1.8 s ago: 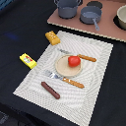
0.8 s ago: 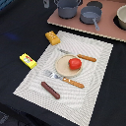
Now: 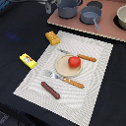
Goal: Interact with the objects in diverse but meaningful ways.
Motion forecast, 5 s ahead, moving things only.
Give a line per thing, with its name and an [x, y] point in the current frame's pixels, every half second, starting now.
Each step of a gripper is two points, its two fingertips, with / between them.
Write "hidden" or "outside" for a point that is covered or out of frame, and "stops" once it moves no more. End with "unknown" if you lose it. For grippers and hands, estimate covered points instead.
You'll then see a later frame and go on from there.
toy bread loaf: [53, 38] [53, 38] [53, 38] [53, 38] [53, 38] [54, 38] [55, 36] [63, 29] [75, 19] [84, 20] [86, 31]
gripper: [50, 9]/[59, 1] [48, 16]/[60, 9] [48, 26]/[59, 19] [47, 33]/[59, 26] [47, 37]/[59, 31] [46, 39]/[59, 35] [50, 36]/[57, 34] [59, 27]/[67, 24] [71, 17]/[79, 14] [79, 18]/[88, 14] [82, 29]/[91, 26]

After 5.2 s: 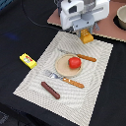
toy bread loaf: [85, 36] [79, 44] [78, 44] [78, 44] [78, 44] [78, 44] [78, 44] [78, 44] [78, 44] [78, 44] hidden
gripper: [80, 34]/[89, 31] [75, 41]/[83, 39] [74, 42]/[83, 40] [75, 33]/[91, 30] [78, 28]/[96, 24] [77, 31]/[94, 24] [79, 33]/[88, 23] [80, 38]/[83, 26] [77, 45]/[79, 33] [75, 55]/[78, 41] [78, 63]/[81, 49]

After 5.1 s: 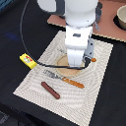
red toy tomato: hidden [75, 63] hidden hidden hidden hidden [95, 22] [94, 14] [93, 4] [95, 0] [96, 1]
gripper: [77, 64]/[80, 50] [75, 67]/[78, 53] [73, 69]/[76, 55] [73, 68]/[75, 56] [75, 65]/[77, 57] [87, 50]/[88, 41] [94, 32]/[94, 23] [94, 19]/[93, 10] [94, 7]/outside outside [98, 3]/outside

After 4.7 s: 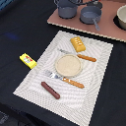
red toy tomato: [95, 0] [96, 2] [95, 5] [95, 7] [93, 12] [92, 13] hidden hidden hidden hidden [92, 14]
gripper: outside [97, 6]/outside [96, 7]/[95, 1] [96, 11]/[94, 5] [98, 10]/[95, 1] [101, 3]/outside [99, 9]/outside [94, 20]/[96, 9] [85, 33]/[90, 21] [71, 42]/[82, 31] [56, 51]/[72, 42]

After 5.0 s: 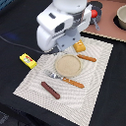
yellow toy butter box: [28, 61] [28, 61] hidden [28, 61] [28, 61] [28, 61] [28, 61] [29, 61] [31, 60] [44, 55] [57, 50]
gripper: [56, 51]/[72, 42] [41, 59]/[59, 52] [31, 65]/[49, 58] [25, 64]/[42, 57] [22, 60]/[39, 53] [18, 61]/[34, 55] [17, 60]/[33, 54] [21, 59]/[32, 55] [22, 57]/[29, 55] [33, 46]/[40, 43] [50, 42]/[56, 39]

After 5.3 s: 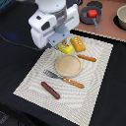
yellow toy butter box: [65, 47] [70, 52] [71, 56] [72, 61] [72, 64] stops
gripper: [57, 45]/[63, 41] [64, 50]/[70, 46] [65, 52]/[72, 50] [66, 56]/[74, 55] [67, 57]/[74, 56] [66, 47]/[85, 46] [59, 57]/[77, 50] [50, 70]/[66, 59] [44, 82]/[61, 71] [45, 89]/[62, 78] [40, 96]/[57, 85]

